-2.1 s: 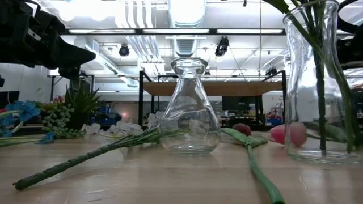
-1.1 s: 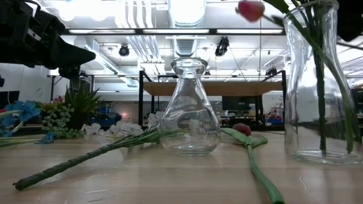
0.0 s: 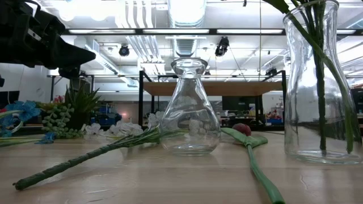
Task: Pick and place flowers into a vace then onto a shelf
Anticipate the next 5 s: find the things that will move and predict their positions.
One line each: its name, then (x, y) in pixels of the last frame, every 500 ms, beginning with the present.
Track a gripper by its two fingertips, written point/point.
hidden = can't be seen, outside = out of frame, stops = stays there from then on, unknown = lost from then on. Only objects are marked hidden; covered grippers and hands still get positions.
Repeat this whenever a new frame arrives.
pink tulip: hidden hidden (344, 23) (332, 16) (322, 15) (319, 16) (318, 19) (318, 24) (317, 32) (318, 47) (319, 56)

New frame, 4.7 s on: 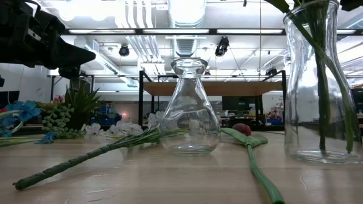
pink tulip: (319, 54) (319, 58) (319, 63) (319, 67) stops
robot's right gripper: outside outside outside outside/(282, 0) outside/(294, 13) outside/(311, 25) (291, 57)/(284, 63) (281, 52)/(281, 53) (297, 22)/(297, 22) (289, 33)/(289, 33) (290, 45)/(290, 45)

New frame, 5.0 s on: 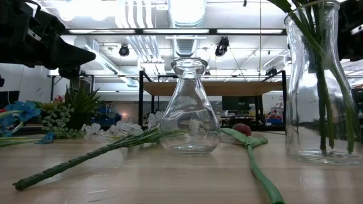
robot's left gripper: (92, 59)/(92, 59) (92, 60)/(92, 60) (95, 55)/(92, 51) (96, 15)/(91, 6) (105, 36)/(104, 25) (80, 64)/(89, 58) (86, 52)/(97, 48) (57, 68)/(74, 68) (6, 84)/(30, 85) outside outside
robot's right gripper: (290, 45)/(290, 45) (289, 37)/(289, 37) (289, 30)/(289, 30) (288, 35)/(288, 35) (288, 28)/(288, 28) (291, 16)/(291, 16) stops

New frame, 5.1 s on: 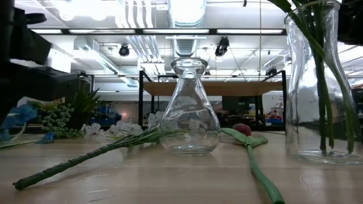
blue flower bunch: (18, 126) (22, 130) (34, 126) (41, 127) (43, 128) (50, 109) (59, 77) (76, 42) (88, 23) (98, 23) (132, 14)
robot's left gripper: outside outside outside outside outside outside outside (26, 41)/(26, 41) (92, 2)/(92, 2) outside outside

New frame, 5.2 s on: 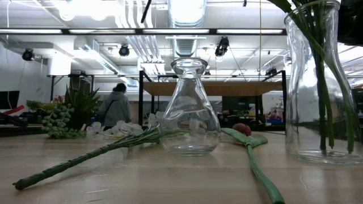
blue flower bunch: (146, 10) (165, 10) (164, 20) (178, 26) (188, 35) (187, 45) (191, 49) (192, 53) stops
robot's left gripper: outside outside outside outside outside outside (183, 16)/(185, 10) (180, 25)/(183, 11) (156, 35)/(156, 20) (137, 68)/(141, 50) (123, 100)/(132, 88)

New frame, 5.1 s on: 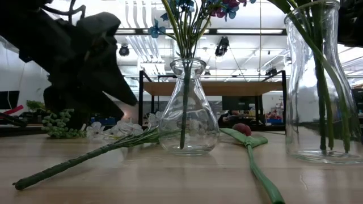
white flower bunch: (122, 142) (119, 142) (115, 143) (111, 142) (105, 136) (111, 96) (118, 55) (117, 26) (103, 14) (58, 5) hidden
robot's left gripper: (122, 108)/(133, 96) (123, 122)/(139, 115) (122, 133)/(140, 130) (111, 143)/(129, 141) (103, 143)/(105, 143) (91, 105)/(92, 105) (115, 61)/(116, 61) (120, 21)/(121, 20) (117, 18)/(117, 17) outside outside

